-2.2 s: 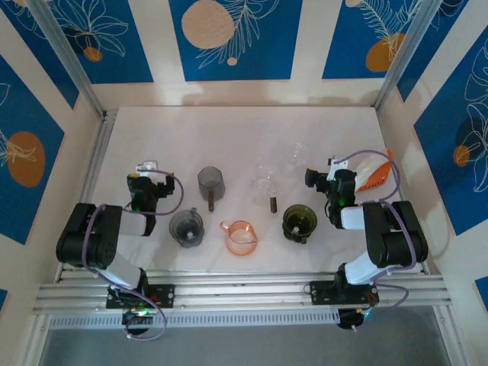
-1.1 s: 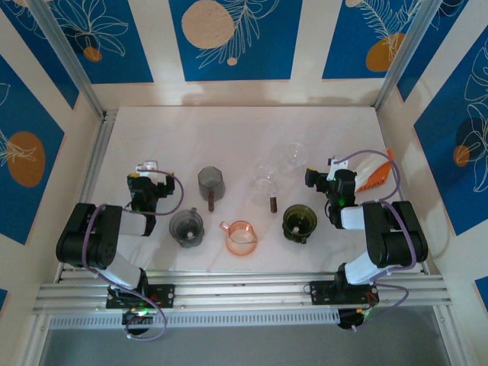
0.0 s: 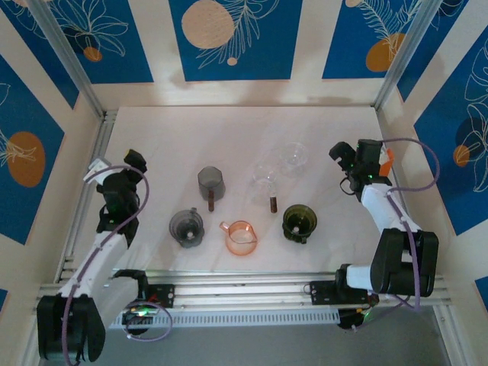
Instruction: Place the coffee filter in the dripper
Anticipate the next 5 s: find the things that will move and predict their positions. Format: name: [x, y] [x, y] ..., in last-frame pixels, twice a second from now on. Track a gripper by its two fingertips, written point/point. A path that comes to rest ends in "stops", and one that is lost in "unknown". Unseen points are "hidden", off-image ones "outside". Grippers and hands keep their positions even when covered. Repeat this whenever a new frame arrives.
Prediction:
green coffee dripper: [300, 223] [300, 223] [298, 222] [296, 220] [285, 210] [241, 223] stops
robot's left gripper: [110, 172]/[129, 152] [138, 167]/[155, 151] [167, 195]/[186, 184] [169, 199]/[187, 187] [168, 201]/[187, 189] [167, 201]/[186, 189] [167, 201]/[186, 190] [167, 202]/[186, 190] [167, 202]/[186, 190] [177, 198]/[194, 187] [179, 198]/[196, 187]
robot's right gripper: [337, 150]/[356, 168] [297, 164]/[318, 175] [306, 212]/[323, 219] [310, 220]/[312, 221] [302, 205]/[303, 205] [256, 214]/[257, 214] [252, 213]/[253, 213] [254, 218]/[255, 217] [249, 216]/[264, 213] [266, 200]/[282, 199] [325, 180]/[339, 188]

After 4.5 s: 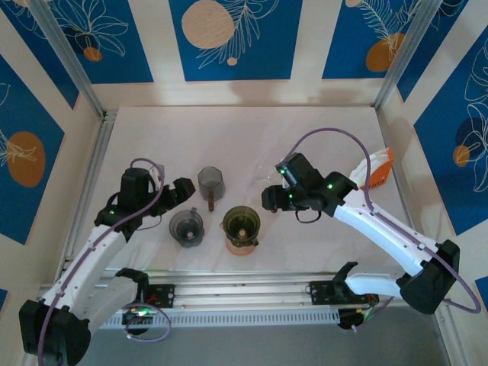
orange pack of paper coffee filters: [372, 171] [372, 171] [372, 171] [372, 171] [369, 170] [354, 161] [331, 150] [313, 151] [306, 150] [309, 150] [311, 151]
clear glass cup: [293, 158] [293, 158] [293, 158] [293, 158] [293, 158] [293, 158] [293, 158] [290, 158] [283, 158] stops
robot's right gripper: [266, 200]/[283, 200] [326, 180]/[340, 188] [361, 174]/[371, 183] [375, 168]/[384, 177] [376, 167]/[381, 171] [374, 164]/[374, 164] [336, 144]/[337, 144] [322, 144]/[322, 144] [311, 144]/[312, 144] [321, 145]/[322, 145] [320, 142]/[329, 142]

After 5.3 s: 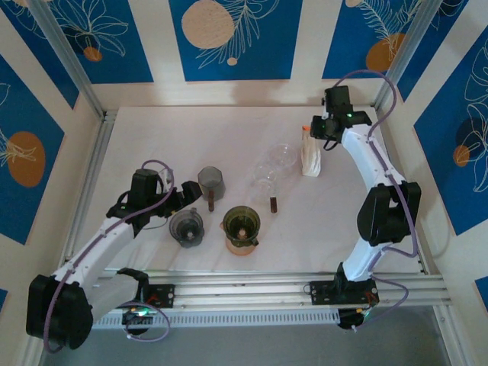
robot's right gripper: [316, 130]/[325, 131] [307, 144]/[312, 146] [308, 147]/[313, 149] [307, 146]/[311, 148] [308, 144]/[312, 146] [308, 140]/[312, 142] [310, 143]/[310, 143] [312, 138]/[312, 138] [310, 134]/[311, 135] [307, 144]/[307, 144] [303, 145]/[303, 145]

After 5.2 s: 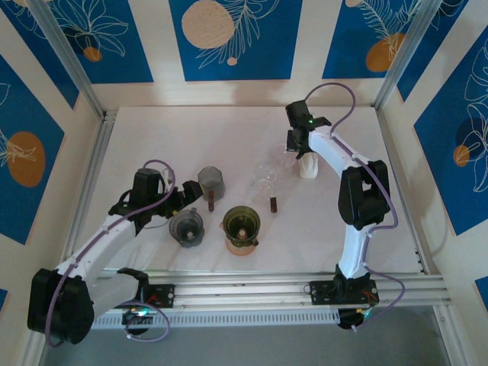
robot's right gripper: [302, 145]/[303, 145] [306, 138]/[306, 138] [305, 140]/[306, 140] [306, 141]/[308, 141] [306, 143]/[307, 143] [302, 146]/[302, 146] [301, 146]/[308, 146] [304, 134]/[311, 135] [305, 145]/[312, 147] [304, 151]/[309, 153] [305, 147]/[310, 149]

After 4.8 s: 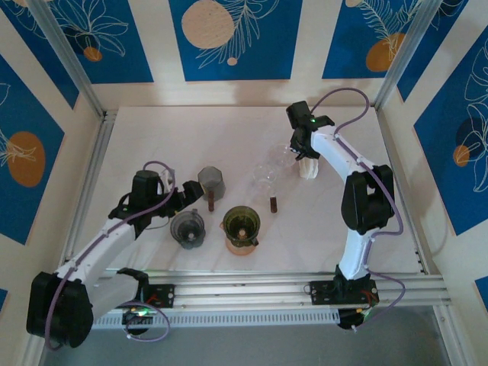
robot's right gripper: [305, 149]/[310, 151] [305, 149]/[310, 150] [307, 149]/[308, 149] [306, 141]/[306, 141] [301, 145]/[301, 145] [303, 145]/[303, 145] [301, 146]/[301, 147] [300, 146]/[301, 147] [304, 145]/[305, 145] [299, 140]/[309, 142] [305, 140]/[312, 141]

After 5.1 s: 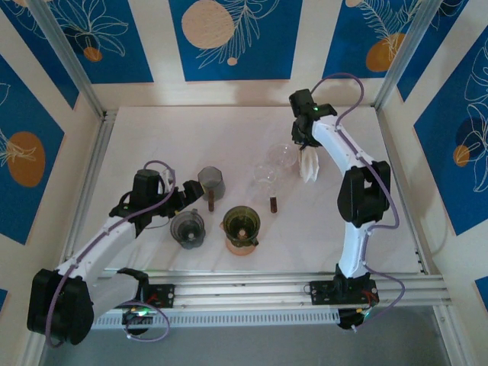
robot's right gripper: [305, 140]/[312, 141] [304, 139]/[311, 140] [307, 141]/[309, 141] [308, 136]/[308, 136] [305, 136]/[313, 137] [308, 146]/[314, 147] [301, 153]/[311, 155] [300, 180]/[308, 182] [295, 173]/[302, 174] [297, 173]/[303, 173] [302, 173]/[302, 173]

